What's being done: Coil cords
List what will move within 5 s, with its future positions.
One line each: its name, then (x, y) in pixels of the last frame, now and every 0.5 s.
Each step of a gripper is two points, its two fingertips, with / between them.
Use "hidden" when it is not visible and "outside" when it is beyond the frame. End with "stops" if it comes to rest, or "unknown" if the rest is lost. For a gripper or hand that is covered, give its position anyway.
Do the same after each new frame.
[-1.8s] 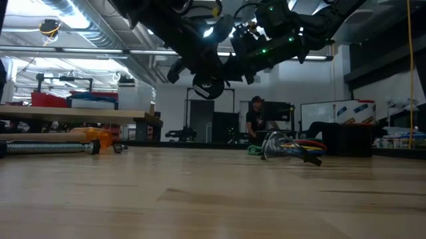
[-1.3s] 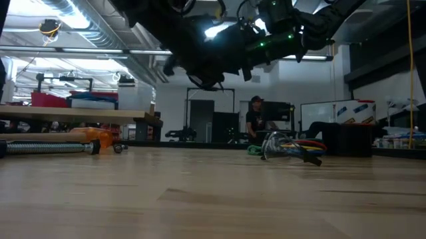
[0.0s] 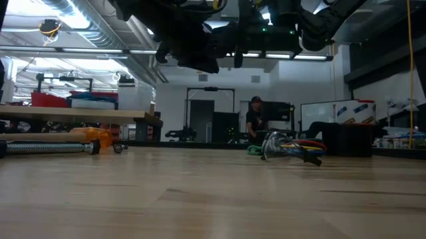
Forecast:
black spool of green wire: (206, 44) (202, 44) (207, 41) (211, 41) (213, 41) (219, 40) (231, 35) (234, 35) (234, 35) (232, 30) (231, 25)
robot's left gripper: (214, 71)/(217, 71) (212, 68)/(212, 68) (208, 72)/(209, 72) (211, 75)/(212, 75) (213, 84)/(214, 84) (222, 90)/(222, 90) (220, 83)/(220, 83) (219, 76)/(219, 76) (216, 80)/(222, 78) (235, 78)/(243, 73) (243, 75)/(251, 69)
robot's right gripper: (204, 39)/(204, 39) (209, 46)/(209, 46) (211, 43)/(211, 43) (211, 40)/(211, 40) (213, 32)/(213, 32) (222, 40)/(222, 40) (234, 34)/(234, 34) (235, 35)/(235, 35) (235, 34)/(235, 34) (233, 24)/(233, 24) (233, 22)/(233, 22)

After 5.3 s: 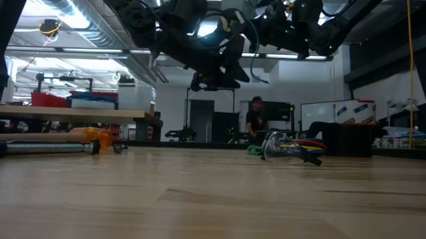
black spool of green wire: (233, 25) (229, 28) (227, 28) (226, 26) (227, 26) (227, 26) (235, 39) (243, 64) (235, 89) (229, 95) (228, 94)
robot's left gripper: (241, 86)/(249, 81) (249, 73)/(257, 66) (251, 78)/(259, 71) (249, 83)/(257, 76) (248, 81)/(256, 75) (249, 84)/(249, 84) (230, 106)/(230, 106) (211, 95)/(211, 95) (215, 92)/(215, 92) (224, 86)/(224, 86) (229, 79)/(229, 79)
robot's right gripper: (233, 23)/(233, 23) (231, 22)/(231, 22) (227, 15)/(227, 15) (227, 15)/(227, 15) (227, 15)/(227, 15) (228, 16)/(228, 17) (240, 38)/(240, 38) (242, 59)/(242, 59) (234, 86)/(234, 86) (230, 90)/(230, 90) (228, 87)/(228, 87)

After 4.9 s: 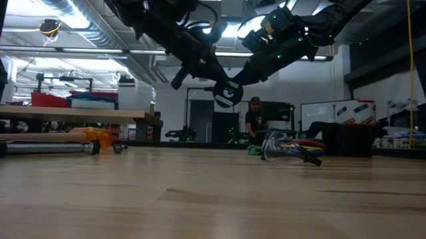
black spool of green wire: (228, 93) (229, 98) (229, 96) (222, 84) (215, 73) (210, 60) (208, 44) (214, 39) (222, 34) (238, 30) (246, 29)
robot's left gripper: (229, 79)/(229, 79) (236, 68)/(236, 68) (235, 69)/(235, 69) (235, 65)/(235, 65) (235, 62)/(235, 62) (232, 62)/(232, 62) (221, 72)/(221, 72) (208, 70)/(208, 70) (208, 69)/(208, 69) (221, 57)/(221, 57) (228, 46)/(228, 46)
robot's right gripper: (228, 88)/(228, 88) (229, 90)/(229, 90) (230, 92)/(230, 92) (223, 79)/(223, 79) (219, 71)/(219, 71) (216, 57)/(216, 57) (214, 48)/(214, 48) (218, 42)/(218, 42) (225, 31)/(225, 31) (240, 28)/(240, 28) (244, 30)/(244, 30)

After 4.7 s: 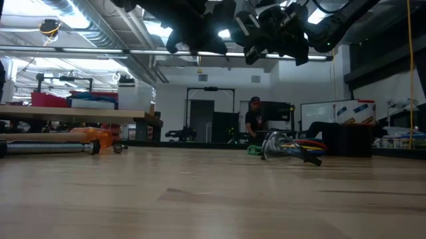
black spool of green wire: (246, 28) (247, 30) (248, 31) (249, 30) (251, 29) (252, 28) (253, 28) (250, 32) (246, 37) (244, 41) (245, 41)
robot's left gripper: (224, 53)/(224, 53) (231, 44)/(231, 44) (232, 44)/(233, 44) (234, 43)/(235, 43) (235, 43)/(237, 42) (238, 39)/(240, 38) (238, 39)/(240, 38) (238, 41)/(240, 40) (240, 39)/(240, 39) (228, 48)/(228, 48) (228, 44)/(230, 43)
robot's right gripper: (242, 28)/(242, 28) (244, 31)/(244, 31) (243, 33)/(243, 33) (243, 33)/(243, 33) (244, 34)/(244, 34) (242, 32)/(242, 32) (242, 33)/(242, 33) (242, 35)/(242, 35) (238, 40)/(238, 40) stops

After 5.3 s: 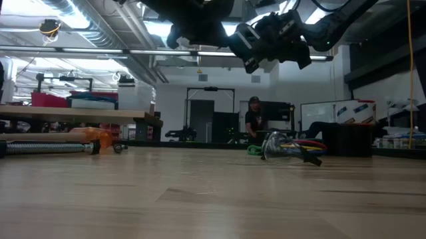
black spool of green wire: (245, 40) (248, 37) (242, 37) (214, 17) (192, 48) (170, 79) (147, 110) (147, 122) (148, 135) (147, 143) (145, 144)
robot's left gripper: (228, 45)/(229, 44) (233, 43)/(235, 42) (230, 41)/(230, 41) (209, 22)/(209, 22) (145, 19)/(145, 19) (129, 82)/(129, 82) (135, 108)/(135, 108) (146, 126)/(146, 126) (140, 146)/(140, 146) (128, 155)/(128, 155) (126, 156)/(132, 153)
robot's right gripper: (241, 40)/(241, 40) (241, 35)/(241, 35) (239, 33)/(236, 36) (247, 27)/(243, 32) (265, 36)/(261, 41) (263, 51)/(261, 55) (251, 57)/(249, 61) (244, 58)/(242, 62) (243, 59)/(241, 62) (242, 62)/(240, 65) (242, 63)/(240, 66)

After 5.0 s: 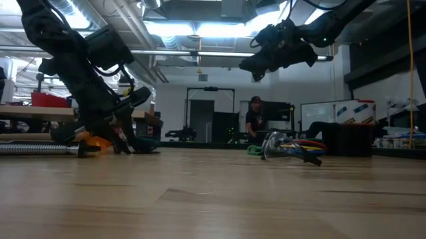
robot's left gripper: (126, 156)/(132, 153) (124, 156)/(131, 153) (116, 158)/(123, 155) (118, 157)/(125, 153) (114, 158)/(130, 149) (144, 123)/(155, 111) (177, 33)/(176, 19) (123, 5)/outside (112, 24)/(105, 14) (112, 28)/(105, 20) (115, 45)/(109, 38)
robot's right gripper: (242, 63)/(240, 66) (245, 66)/(242, 69) (245, 67)/(243, 70) (245, 68)/(243, 71) (245, 69)/(243, 71) (245, 72)/(243, 74) (247, 51)/(245, 54) (272, 3)/(271, 7) outside outside outside

